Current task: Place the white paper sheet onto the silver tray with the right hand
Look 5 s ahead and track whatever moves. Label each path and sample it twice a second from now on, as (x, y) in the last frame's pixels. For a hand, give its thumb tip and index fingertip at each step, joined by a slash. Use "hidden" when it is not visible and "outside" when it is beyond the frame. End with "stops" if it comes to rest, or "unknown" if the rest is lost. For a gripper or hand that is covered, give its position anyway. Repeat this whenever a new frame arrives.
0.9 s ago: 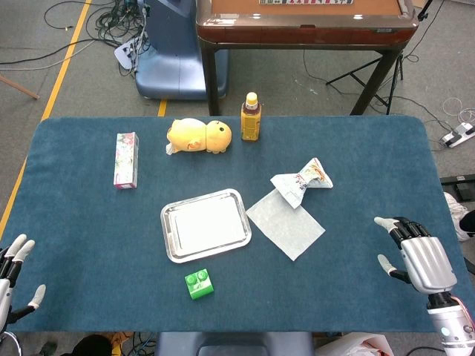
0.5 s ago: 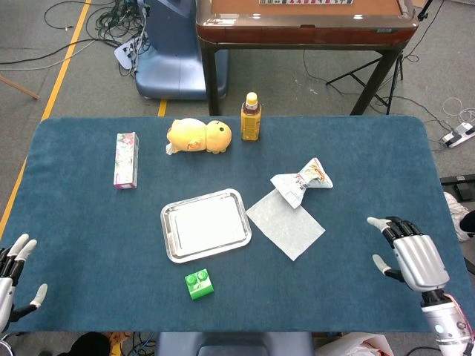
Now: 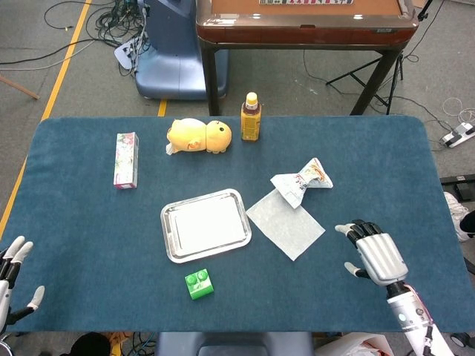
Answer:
white paper sheet: (286, 222) (286, 222) (286, 222) (286, 222) (284, 221) (284, 220) (281, 215) (262, 198) (220, 214) (210, 221) (209, 222)
left robot hand: (42, 288)/(31, 243) (38, 290)/(26, 245) (35, 292)/(22, 248) (35, 292)/(22, 248) (33, 293)/(20, 249) (33, 293)/(19, 249) (32, 294)/(19, 249) (31, 294)/(18, 250) (26, 297)/(12, 252) stops
right robot hand: (346, 264)/(335, 228) (315, 259)/(307, 237) (303, 263)/(293, 239) (296, 260)/(286, 237) (291, 260)/(283, 237) (286, 250)/(281, 236) (283, 241)/(282, 234) (268, 217)/(268, 211) (230, 227)/(228, 222) (222, 234)/(218, 232) (226, 236)/(222, 235)

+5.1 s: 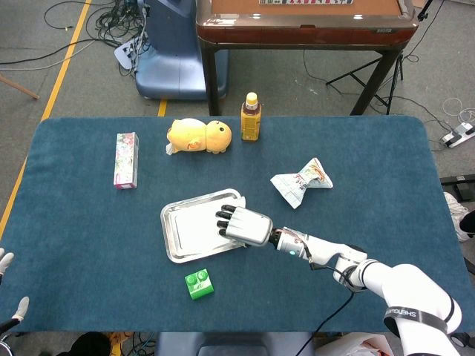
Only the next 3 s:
right robot hand: (227, 237)/(223, 235) (232, 237)/(226, 231) (237, 234)/(222, 221) (234, 235)/(211, 212) (232, 237)/(205, 209) (241, 235)/(210, 210) (263, 229)/(234, 200)

